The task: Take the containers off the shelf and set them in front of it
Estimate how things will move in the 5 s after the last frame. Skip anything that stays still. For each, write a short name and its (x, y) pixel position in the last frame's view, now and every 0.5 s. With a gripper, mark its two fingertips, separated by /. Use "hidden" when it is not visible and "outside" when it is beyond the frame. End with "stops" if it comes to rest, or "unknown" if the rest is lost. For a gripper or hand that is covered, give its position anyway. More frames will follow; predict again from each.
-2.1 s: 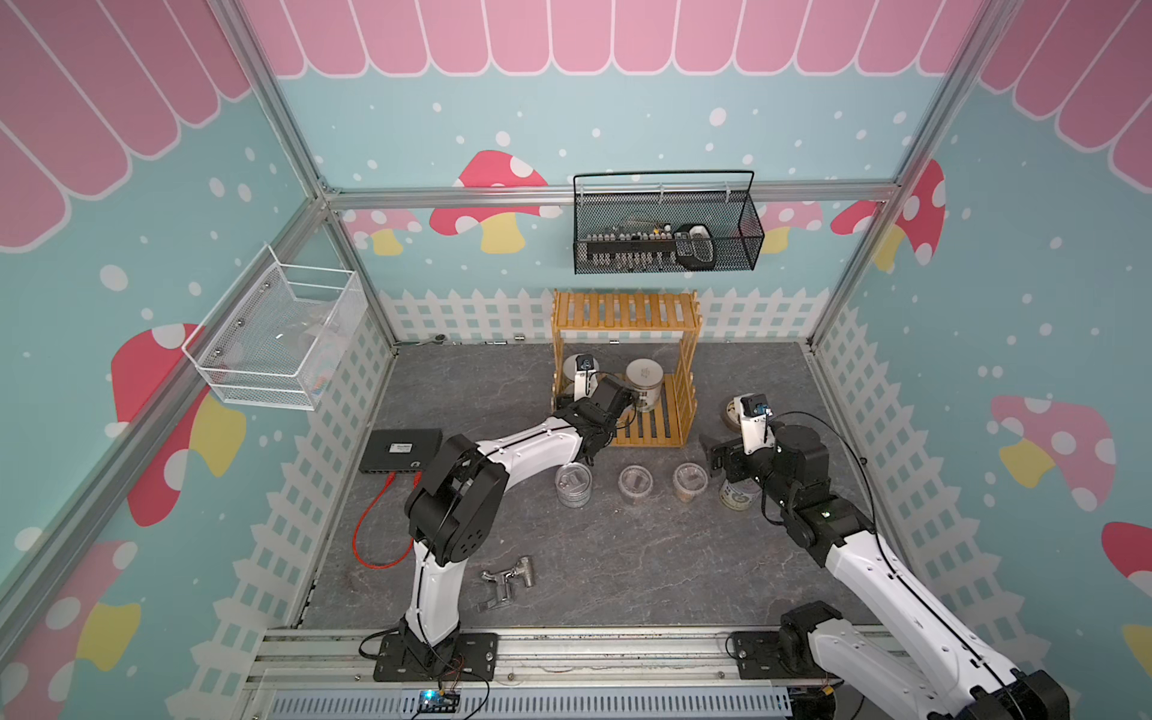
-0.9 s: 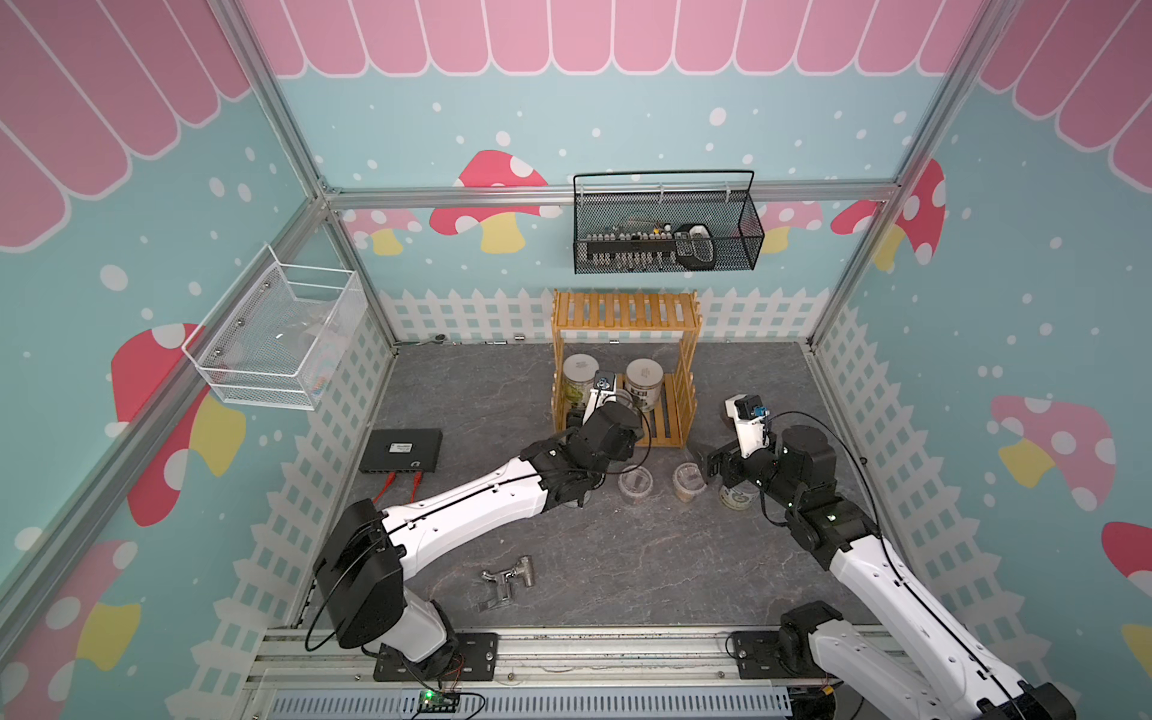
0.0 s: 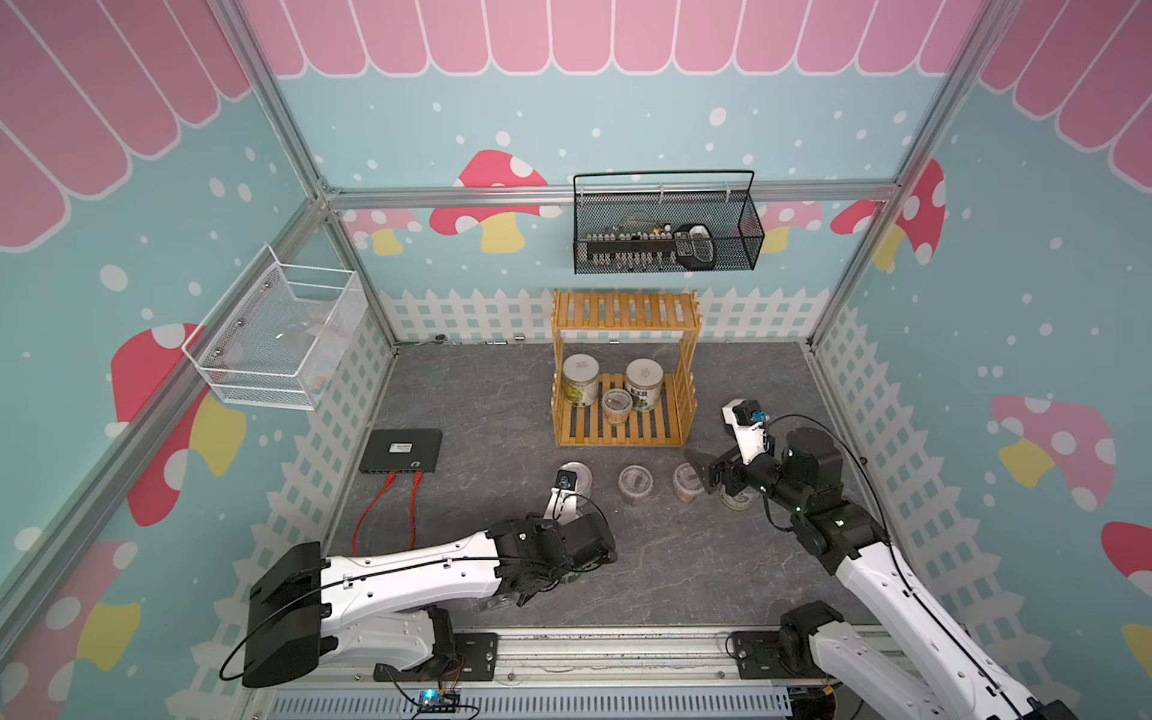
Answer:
robot's left gripper: (548, 522)/(587, 529) (556, 520)/(594, 526) (556, 519)/(597, 527) (552, 521)/(595, 530) (554, 510)/(602, 521) (563, 476)/(612, 488) (539, 426)/(586, 431) (530, 409)/(575, 411) stops
robot's right gripper: (686, 451)/(723, 427) (686, 451)/(724, 427) (686, 451)/(724, 426) (686, 451)/(724, 426) (685, 452)/(722, 426) (672, 449)/(705, 423) (626, 440)/(663, 427) (605, 407)/(646, 405) (598, 406)/(636, 405) stops

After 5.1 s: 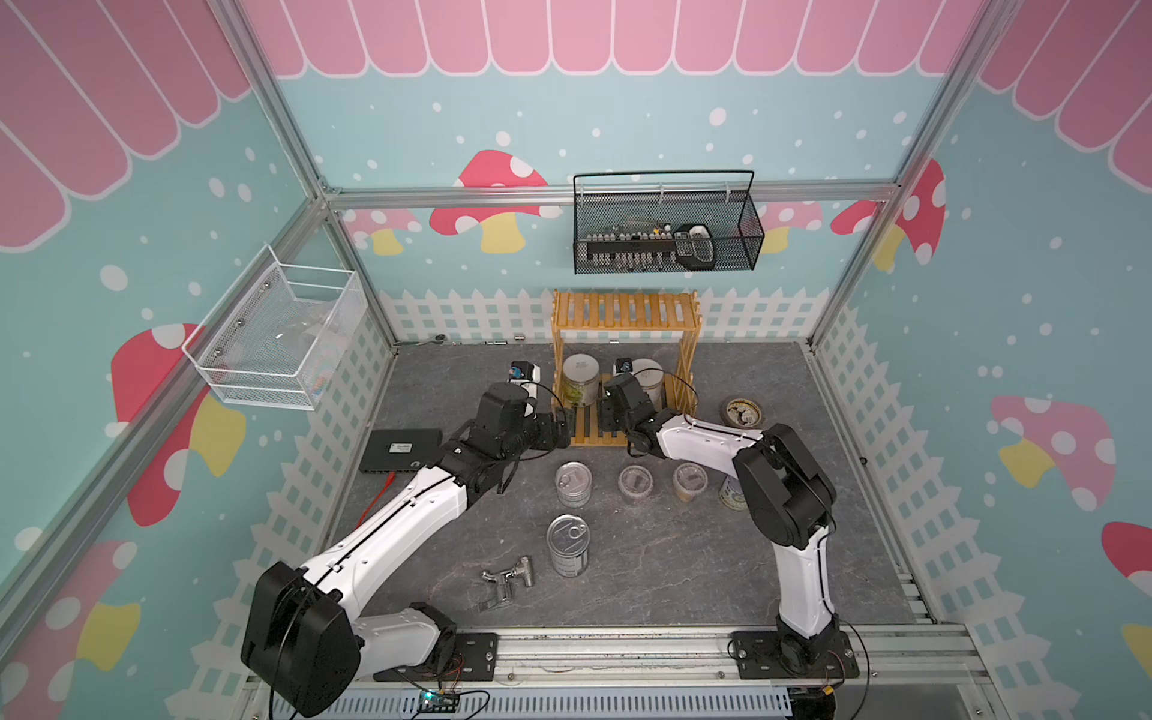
small clear plastic tub: hidden (617, 425) (639, 503) (641, 531) stops
white-lidded can with dark patterned label: (644, 383) (644, 383) (644, 383) (644, 383) (644, 383) (644, 383) (644, 383) (644, 383) (644, 383) (643, 380) (629, 401)
robot's right gripper: (602, 404)/(630, 402) (605, 429)/(632, 414) (627, 519)/(648, 494) (628, 540)/(648, 518) (625, 546)/(652, 518) (619, 513)/(652, 481) (613, 418)/(655, 406) (620, 388)/(662, 391) (624, 372)/(663, 375) (624, 366)/(659, 367) (619, 394)/(654, 385)

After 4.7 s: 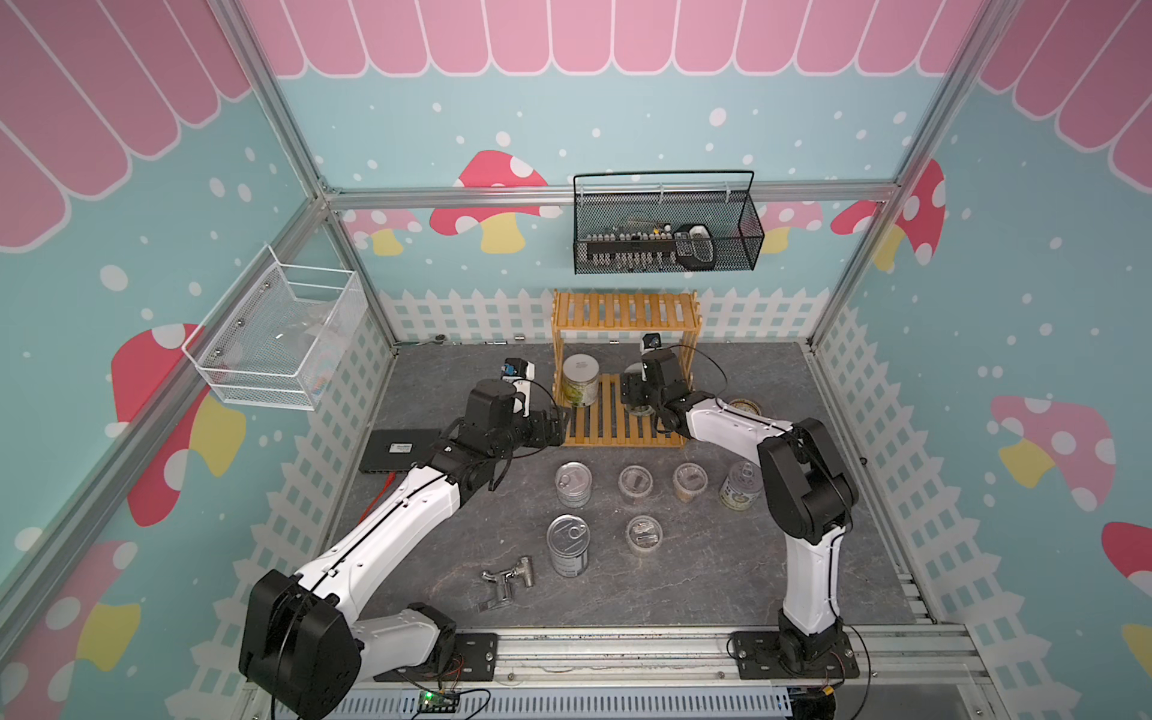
white-lidded can with dark patterned label: (639, 389) (622, 408) (633, 441) (670, 484) (697, 520) (703, 531) (700, 530) (699, 533) stops
robot's right gripper: (623, 378)/(658, 375) (611, 401)/(645, 387) (610, 447)/(641, 420) (654, 486)/(690, 465) (683, 514)/(723, 507) (687, 522)/(727, 517) (683, 522)/(722, 516) (680, 529)/(722, 520) (681, 534)/(723, 525) (679, 528)/(726, 519) (677, 508)/(721, 498)

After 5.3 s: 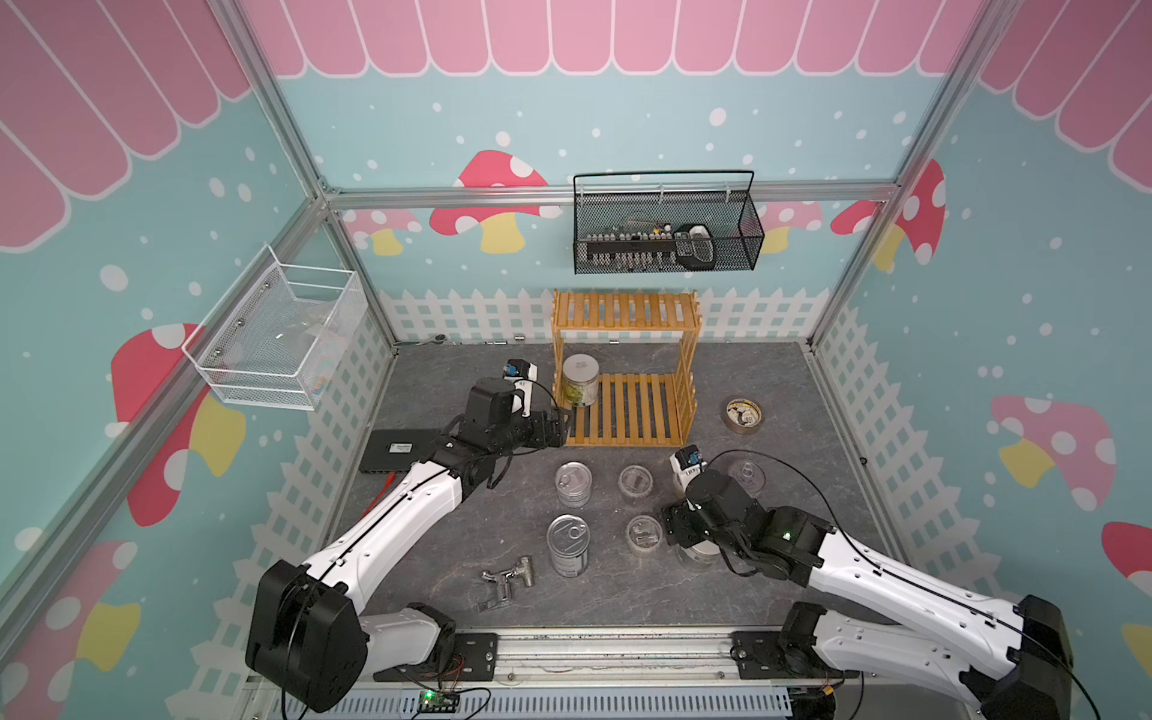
robot's right gripper: (655, 510)/(692, 496) (631, 523)/(663, 504) (621, 526)/(651, 506) (618, 532)/(647, 511) (618, 537)/(646, 516) (616, 545)/(643, 523) (611, 516)/(642, 492) (594, 445)/(631, 424) (580, 408)/(614, 388) (575, 396)/(607, 376) (563, 380)/(592, 360)

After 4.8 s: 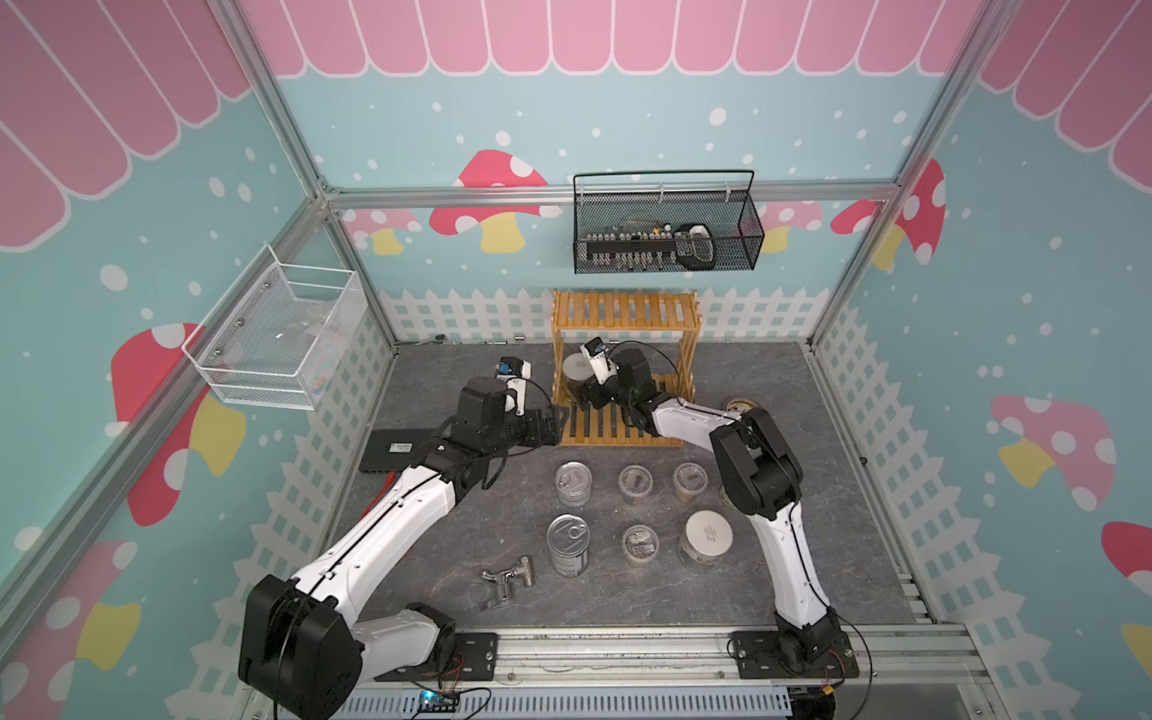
white-lidded can with green label: (580, 378) (583, 384) (592, 395) (629, 425) (666, 454) (718, 481) (746, 502) (751, 520) (756, 538) stops
robot's left gripper: (524, 409)/(567, 412) (524, 409)/(567, 413) (524, 410)/(567, 413) (525, 413)/(567, 415) (540, 416)/(581, 421) (581, 433)/(619, 447) (592, 440)/(628, 456) stops
robot's right gripper: (568, 384)/(598, 364) (563, 379)/(587, 361) (574, 396)/(598, 375) (593, 417)/(617, 390) (647, 448)/(681, 424) (700, 470)/(744, 463) (743, 484)/(791, 495) (752, 505)/(798, 523) (747, 518)/(791, 538) stops

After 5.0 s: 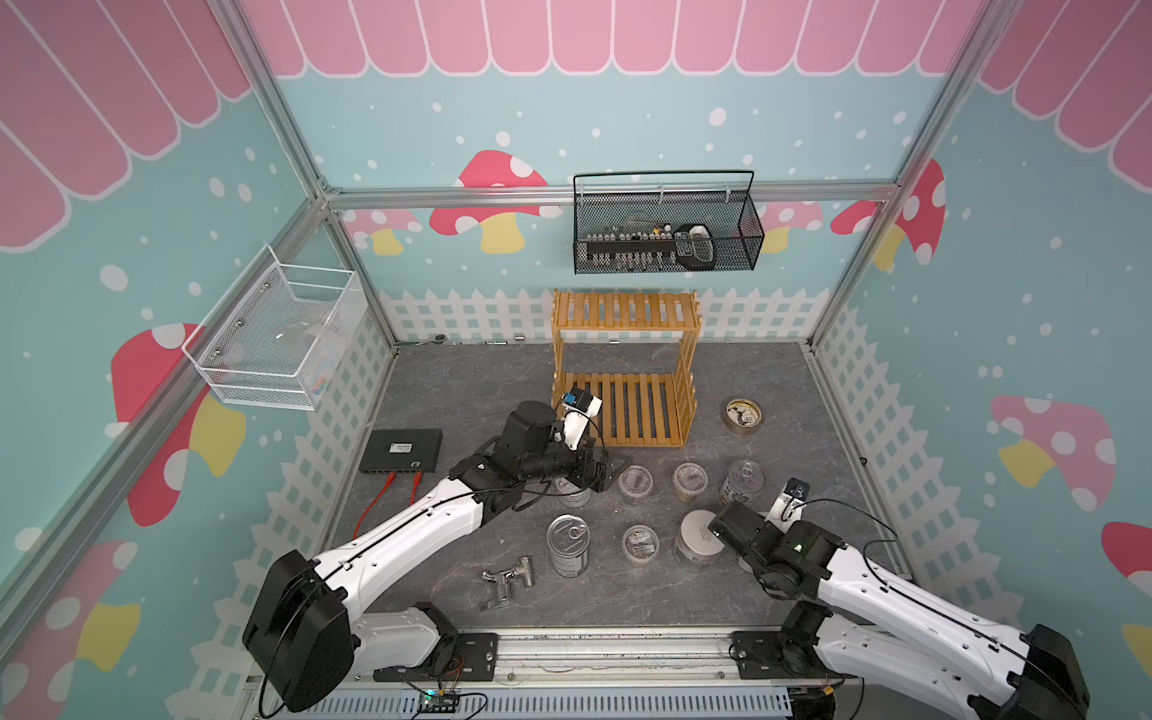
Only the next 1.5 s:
robot's left gripper: (596, 443)/(631, 462) (596, 443)/(631, 462) (596, 443)/(631, 462) (541, 422)/(581, 429)
robot's right gripper: (745, 517)/(794, 542) (748, 513)/(793, 536) (741, 518)/(785, 539) (752, 463)/(805, 484)

